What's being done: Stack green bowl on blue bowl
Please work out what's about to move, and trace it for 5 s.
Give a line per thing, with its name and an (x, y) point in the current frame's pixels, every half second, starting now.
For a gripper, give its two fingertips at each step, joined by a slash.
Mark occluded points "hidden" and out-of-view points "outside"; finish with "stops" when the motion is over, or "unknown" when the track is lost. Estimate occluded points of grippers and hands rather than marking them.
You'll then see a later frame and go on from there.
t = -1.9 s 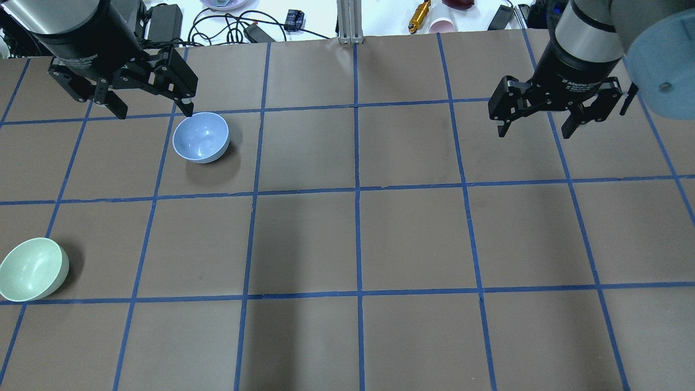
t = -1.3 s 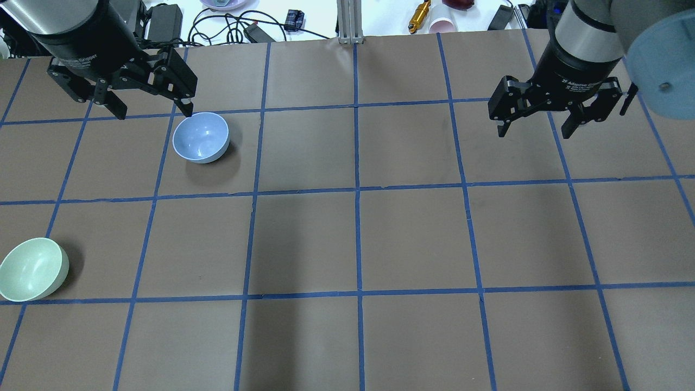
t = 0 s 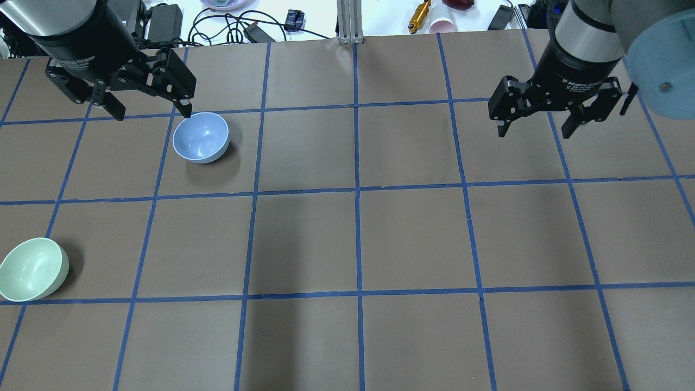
left gripper: (187, 115)/(119, 118) (165, 117)/(99, 120) (126, 127)/(61, 131) (78, 143)/(17, 148) outside outside (16, 265)/(0, 276) (29, 267)/(0, 280) (36, 269)/(0, 282) (35, 271)/(11, 280) (33, 273)/(22, 278)

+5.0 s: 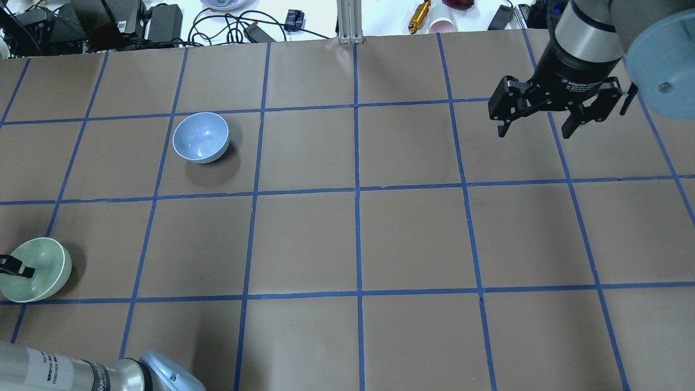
green bowl: (35, 269) (34, 269) (34, 268) (32, 264) (32, 233) (76, 178) (127, 141) (157, 123) (172, 116) (184, 111) (186, 113)
left gripper: (33, 273)/(22, 278) (31, 272)/(21, 277) (30, 272)/(20, 276) (24, 266)/(15, 271) (23, 238)/(14, 242) (67, 184)/(58, 188) (118, 150)/(110, 152) (150, 133)/(142, 136) (165, 126)/(158, 129) (176, 122)/(170, 124) (178, 124)/(171, 126)

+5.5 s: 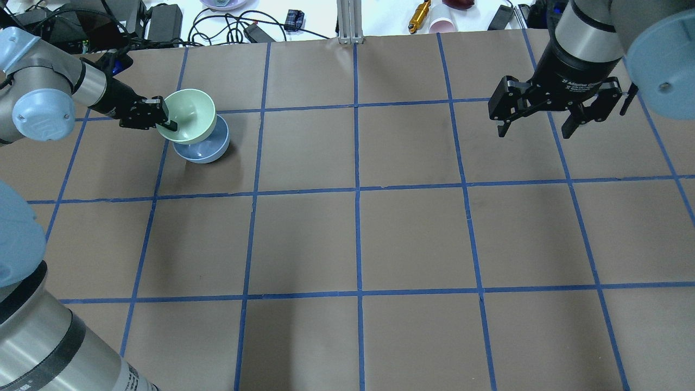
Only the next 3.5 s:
green bowl: (186, 116) (188, 117) (197, 131) stops
left gripper: (177, 126)/(170, 129) (178, 126)/(172, 129) (182, 119)/(163, 130) (179, 107)/(143, 118) (184, 95)/(139, 103) (196, 102)/(142, 107) (208, 111)/(145, 112) (210, 121)/(147, 120)

